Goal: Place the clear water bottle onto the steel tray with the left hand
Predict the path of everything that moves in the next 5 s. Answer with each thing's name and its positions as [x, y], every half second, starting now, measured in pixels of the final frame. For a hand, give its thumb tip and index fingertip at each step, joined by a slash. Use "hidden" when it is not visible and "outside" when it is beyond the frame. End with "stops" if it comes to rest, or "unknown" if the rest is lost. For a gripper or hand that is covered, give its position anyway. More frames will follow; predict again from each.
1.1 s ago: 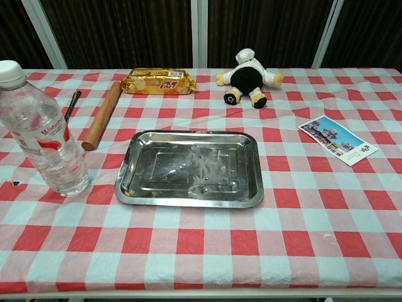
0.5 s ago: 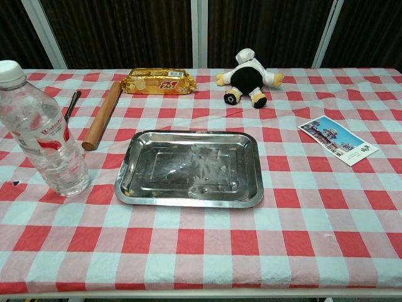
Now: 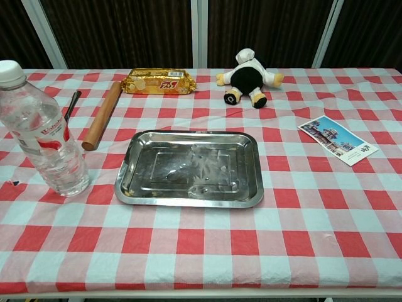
clear water bottle: [41, 131] [41, 131] [41, 131] [41, 128] [39, 123] [44, 51] [31, 68] [36, 65] [54, 52] [69, 44] [68, 58]
left robot hand: outside [24, 146]/[26, 96] [39, 144]/[47, 93] [47, 137]/[53, 89] [42, 126]/[40, 87] [42, 38]/[37, 18] [32, 59]/[26, 30] [38, 57]/[32, 28] [59, 43]/[51, 14] [72, 31]/[64, 5] [73, 47]/[67, 19]

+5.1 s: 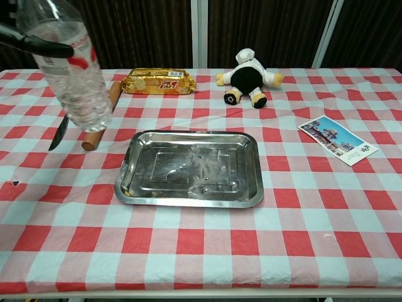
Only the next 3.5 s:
clear water bottle: [67, 62] [152, 98] [156, 120] [158, 120] stops
left robot hand: [73, 52]/[67, 23] [164, 99]/[160, 64] [169, 126]/[163, 89] [163, 97]/[160, 49] [159, 74]/[157, 18] outside outside outside

